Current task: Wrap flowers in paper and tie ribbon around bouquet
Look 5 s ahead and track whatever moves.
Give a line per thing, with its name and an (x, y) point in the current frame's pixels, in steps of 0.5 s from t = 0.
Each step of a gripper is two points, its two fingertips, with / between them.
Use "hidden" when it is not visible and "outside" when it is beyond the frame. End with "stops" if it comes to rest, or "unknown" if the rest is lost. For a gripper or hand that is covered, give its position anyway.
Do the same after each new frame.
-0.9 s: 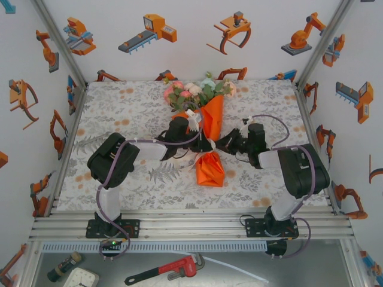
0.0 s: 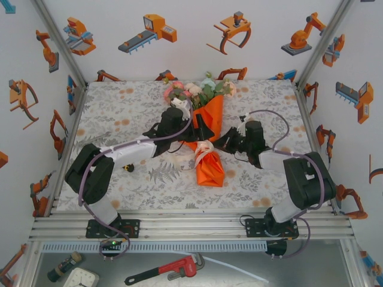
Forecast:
robot's left gripper: (198, 124)/(209, 123) (197, 134)/(202, 134) (192, 136)/(199, 134) (200, 134)/(205, 131) (198, 133)/(198, 133) (192, 134)/(199, 132) (203, 128)/(209, 131) (217, 138)/(222, 147) (219, 144)/(220, 145) stops
robot's right gripper: (218, 137)/(218, 137) (216, 137)/(216, 137) (217, 137)/(217, 137) (216, 137)/(216, 137) (221, 137)/(221, 137) (225, 136)/(225, 136) (224, 136)/(224, 136) (223, 137)/(223, 137) (222, 137)/(222, 137) (222, 136)/(228, 140) (222, 140)/(222, 140)

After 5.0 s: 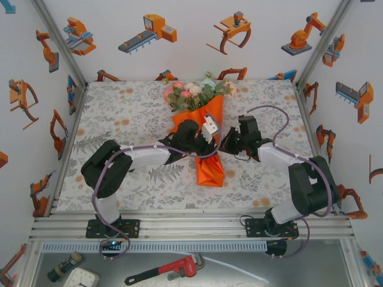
robot's left gripper: (219, 142)/(221, 145) (180, 106)/(187, 104) (182, 128)/(190, 124) (187, 129)/(187, 129) (175, 129)/(175, 129) (158, 142)/(158, 142) (152, 145)/(152, 145) (151, 148)/(151, 148) (138, 134)/(150, 129) (91, 151)/(113, 145) (104, 135)/(124, 132)
robot's right gripper: (222, 140)/(222, 140) (222, 137)/(222, 137) (222, 136)/(222, 136) (221, 136)/(221, 136) (231, 138)/(231, 138) (243, 136)/(243, 136) (246, 138)/(246, 138) (250, 138)/(250, 138) (254, 125)/(263, 129) (269, 143)/(289, 150) (264, 136)/(284, 141)

